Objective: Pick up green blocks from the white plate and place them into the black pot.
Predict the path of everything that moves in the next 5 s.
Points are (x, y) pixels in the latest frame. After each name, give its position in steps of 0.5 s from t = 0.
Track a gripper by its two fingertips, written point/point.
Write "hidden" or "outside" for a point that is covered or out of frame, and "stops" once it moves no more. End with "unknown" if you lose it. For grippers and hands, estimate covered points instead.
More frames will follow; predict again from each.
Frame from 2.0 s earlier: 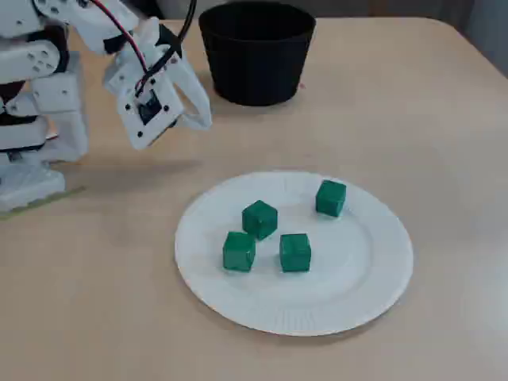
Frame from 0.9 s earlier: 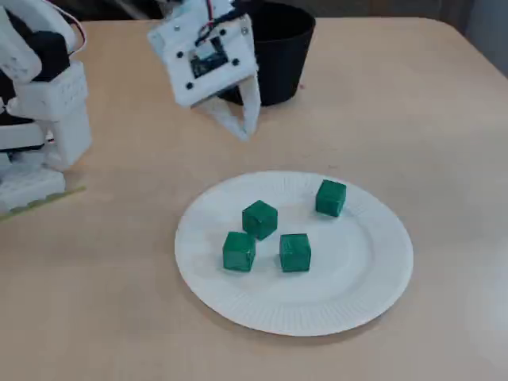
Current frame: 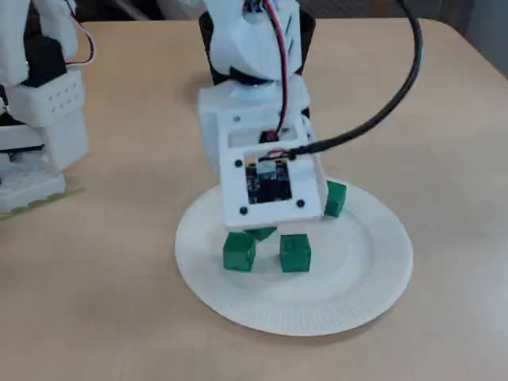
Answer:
green block: (295, 252) (295, 252) hidden hidden (347, 10) hidden hidden hidden hidden hidden hidden
gripper: (260, 225)/(315, 219) (270, 241)/(331, 235) (273, 259)/(324, 254) (295, 253)/(316, 250) outside outside outside outside (230, 139)/(230, 139) (185, 208)/(227, 209) (197, 233)/(257, 240)

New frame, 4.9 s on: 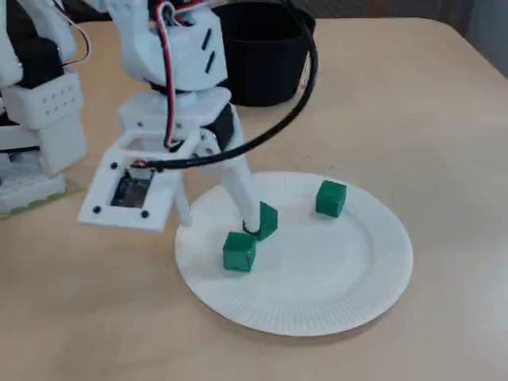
green block: (239, 252) (239, 252) (268, 211) (326, 129) hidden hidden hidden hidden hidden hidden hidden
gripper: (192, 228)/(250, 234) (207, 250)/(266, 260) (248, 261)/(268, 263) (337, 78)/(355, 66) outside (264, 0)/outside (264, 12)/outside (277, 69)/(277, 69) (241, 138)/(241, 138) (211, 185)/(252, 199) (232, 208)/(283, 224)

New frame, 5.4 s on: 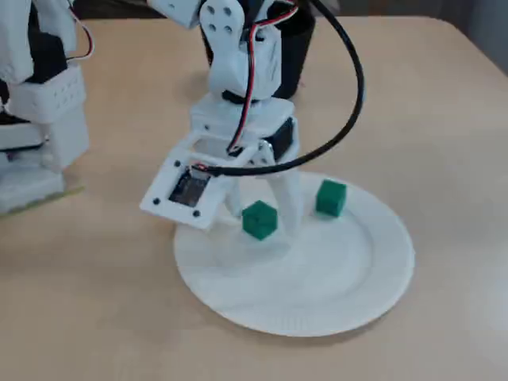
green block: (260, 220) (292, 222) hidden hidden hidden hidden hidden hidden hidden hidden hidden
gripper: (242, 220)/(290, 236) (288, 232)/(305, 235) outside outside outside outside (282, 96)/(282, 96) (293, 164)/(322, 164) (306, 194)/(346, 200) (321, 214)/(355, 221) (312, 217)/(347, 226)

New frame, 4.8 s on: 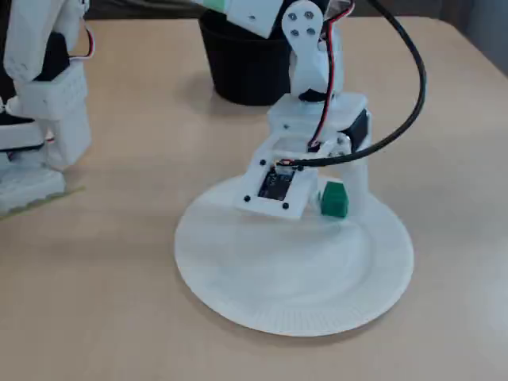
green block: (334, 199) (335, 199) (336, 199) (332, 198) (337, 182) (400, 72) hidden hidden (268, 46) hidden hidden
gripper: (321, 215)/(350, 222) (305, 210)/(348, 221) (313, 194)/(362, 201) (320, 190)/(361, 194) (323, 198)/(342, 200) (393, 95)/(413, 84) outside (263, 6)/outside outside outside (238, 114)/(238, 114)

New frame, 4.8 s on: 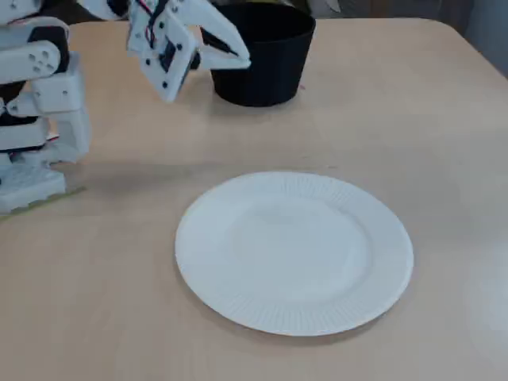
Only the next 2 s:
gripper: (249, 67)/(249, 67) (236, 122)/(236, 122) (241, 116)/(242, 116) stops

